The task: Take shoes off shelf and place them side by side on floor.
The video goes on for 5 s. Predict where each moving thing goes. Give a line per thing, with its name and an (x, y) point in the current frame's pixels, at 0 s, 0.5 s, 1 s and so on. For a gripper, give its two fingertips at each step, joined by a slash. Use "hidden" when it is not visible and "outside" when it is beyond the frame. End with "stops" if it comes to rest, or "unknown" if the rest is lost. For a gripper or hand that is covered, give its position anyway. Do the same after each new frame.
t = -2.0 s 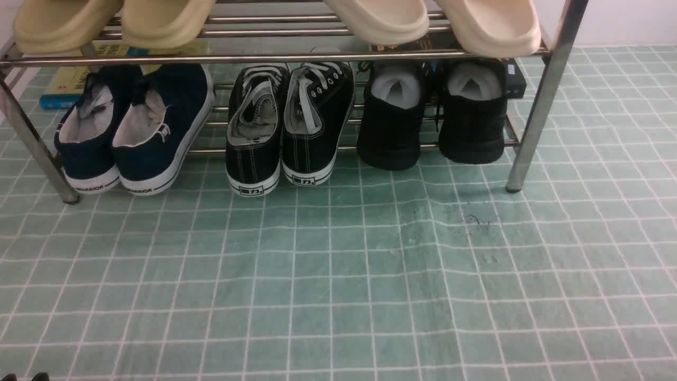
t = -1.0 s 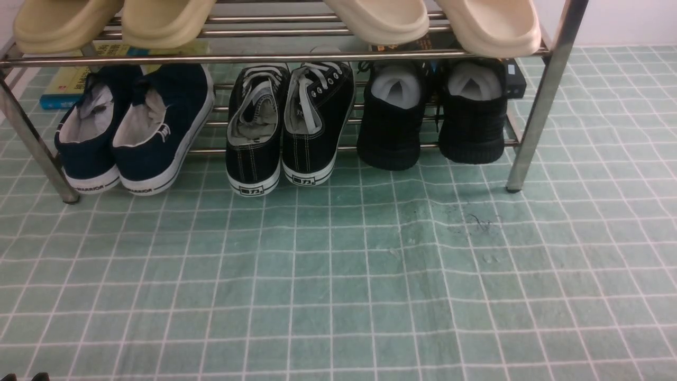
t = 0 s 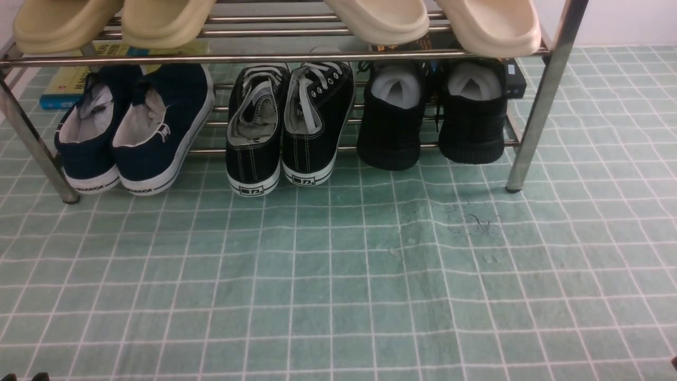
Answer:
black lace-up sneaker: (395, 107) (395, 107) (395, 107) (395, 107) (395, 107) (395, 108) (401, 118) (426, 157) (430, 206) (427, 201) (412, 193)
robot's right gripper: outside outside (652, 288)/(654, 288) (450, 210)/(469, 203) (357, 123)/(397, 99) (353, 119)/(392, 97) (388, 123)/(391, 121) (423, 119)/(426, 118) (424, 185)/(427, 183) (409, 197)/(411, 195) (396, 187)/(398, 185)

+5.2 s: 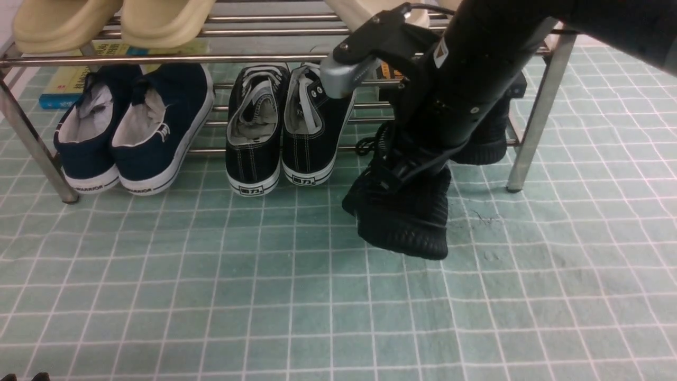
black lace-up sneaker: (406, 190) (393, 240) (382, 275) (380, 280) stops
black lace-up sneaker with white tongue label: (472, 104) (472, 104) (472, 104) (472, 104) (472, 104) (472, 104) (472, 104) (474, 127) (475, 177) (470, 217) (465, 257)
robot's right gripper: (393, 184)/(396, 181) (366, 232)/(370, 230) (357, 263)/(385, 249) (469, 140)/(469, 140) (443, 135)/(469, 115) (439, 119)/(477, 87) (454, 128)/(491, 99) (463, 136)/(468, 132) (446, 200)/(451, 197) (470, 292)/(476, 288) (455, 301)/(461, 297)

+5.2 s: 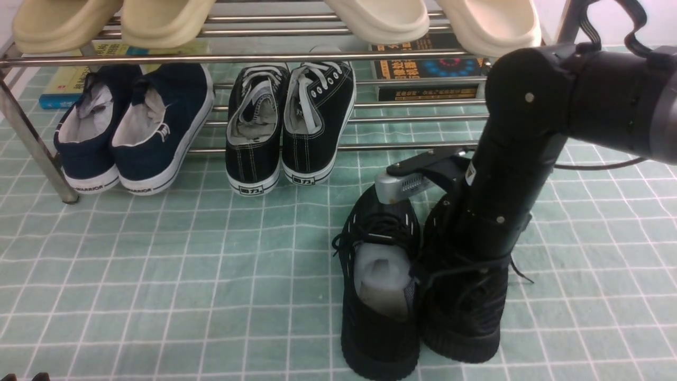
robot's right gripper: (442, 308)/(452, 302) (480, 249)/(511, 230) outside (660, 285)/(660, 285) (623, 352)/(624, 351) (676, 374)/outside outside outside outside stops

